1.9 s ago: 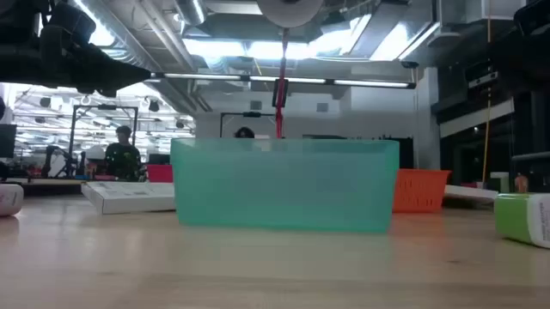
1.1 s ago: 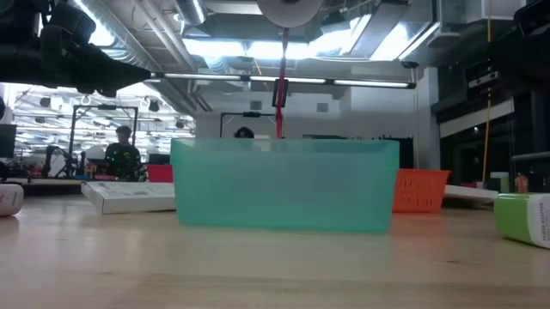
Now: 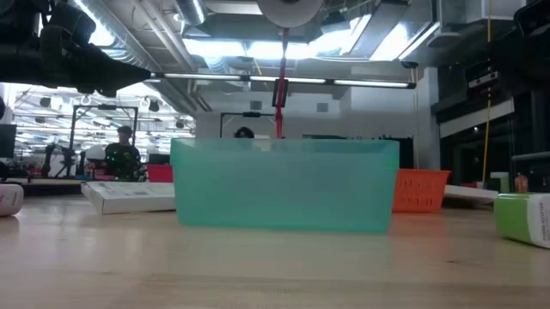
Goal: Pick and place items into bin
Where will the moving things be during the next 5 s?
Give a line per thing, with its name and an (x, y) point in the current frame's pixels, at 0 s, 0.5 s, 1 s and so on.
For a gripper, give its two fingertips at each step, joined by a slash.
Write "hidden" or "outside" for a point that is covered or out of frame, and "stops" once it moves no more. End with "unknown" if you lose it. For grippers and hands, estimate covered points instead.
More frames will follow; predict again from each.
robot's left gripper: (149, 76)/(149, 76) (149, 76)/(149, 76) (149, 76)/(149, 76) (149, 76)/(149, 76) (149, 76)/(149, 76) (149, 76)/(149, 76) (149, 76)/(149, 76) (145, 70)/(145, 70) (149, 72)/(149, 72) (147, 79)/(147, 79) (105, 82)/(105, 82)
robot's right gripper: (489, 49)/(489, 49) (489, 49)/(489, 49) (489, 49)/(489, 49) (489, 50)/(489, 50) (489, 49)/(489, 49) (489, 49)/(489, 49) (489, 48)/(489, 48) (464, 46)/(464, 46) (449, 58)/(449, 58) (444, 59)/(444, 59) (444, 60)/(444, 60)

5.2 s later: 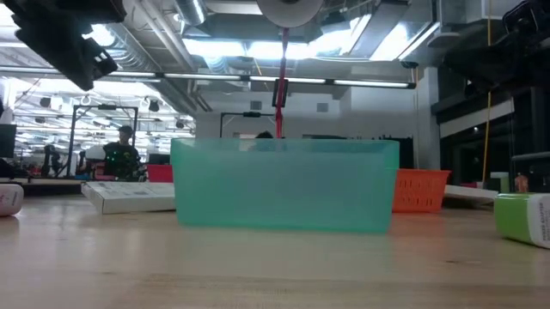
robot's left gripper: (85, 89)/(85, 89) (50, 80)/(49, 80) (16, 64)/(15, 63) (30, 69)/(25, 66) (54, 75)/(21, 58) (36, 87)/outside (6, 151)/outside (8, 169)/outside outside outside outside

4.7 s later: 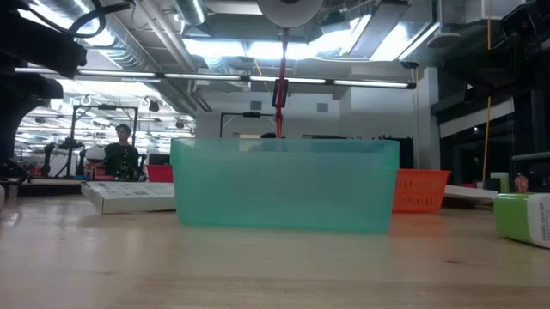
pink and white box: (1, 198) hidden hidden hidden hidden hidden (2, 198) (2, 199) (6, 201) (8, 201) (14, 201)
robot's left gripper: outside outside outside outside outside outside outside outside outside outside (5, 184)/outside

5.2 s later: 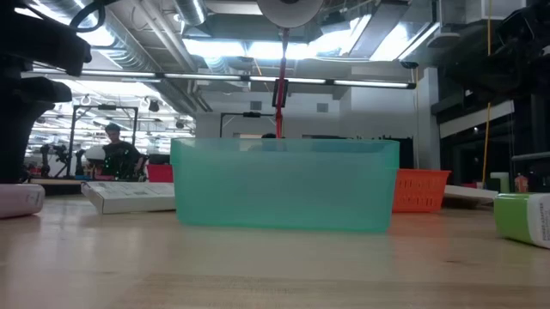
robot's left gripper: (9, 183)/outside (5, 172)/outside (37, 159)/outside (36, 160)/outside (37, 161)/outside (39, 163)/outside (61, 149)/(5, 146) (57, 158)/(12, 154) (46, 160)/outside (25, 184)/outside (17, 192)/outside

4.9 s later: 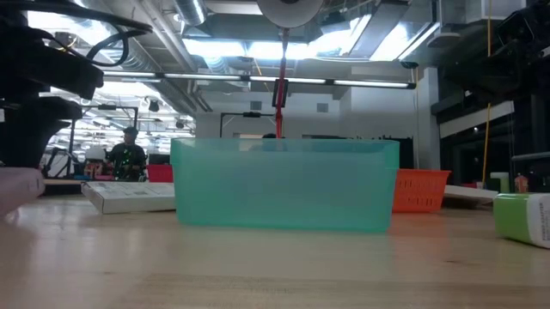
pink and white box: (14, 191) (17, 197) (17, 199) (16, 200) (16, 200) (16, 200) (14, 194) (11, 185) (10, 183) (13, 162) (32, 109)
robot's left gripper: (21, 191)/outside (17, 189)/outside (35, 177)/outside (46, 178)/outside (42, 182)/outside (34, 189)/outside (40, 188)/outside (10, 205)/outside (12, 205)/outside (17, 180)/outside (43, 133)/outside

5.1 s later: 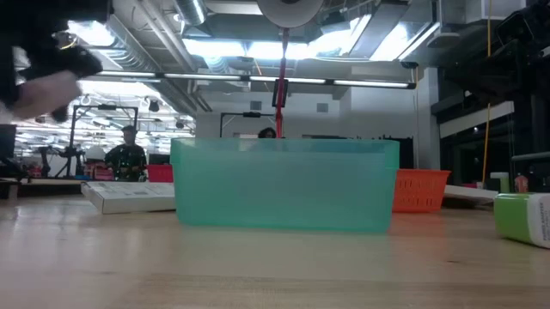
pink and white box: (36, 97) (110, 78) (158, 60) (191, 79) (201, 101) (196, 143) hidden hidden hidden hidden hidden
robot's left gripper: (64, 119)/(22, 105) (133, 99)/(110, 83) (175, 80)/(155, 64) (202, 97)/(195, 93) (207, 112)/(205, 112) (199, 145)/(198, 148) (197, 174)/(195, 180) (199, 169)/(197, 176) (209, 138)/(206, 141) (208, 110)/(206, 109) (175, 65)/(175, 65)

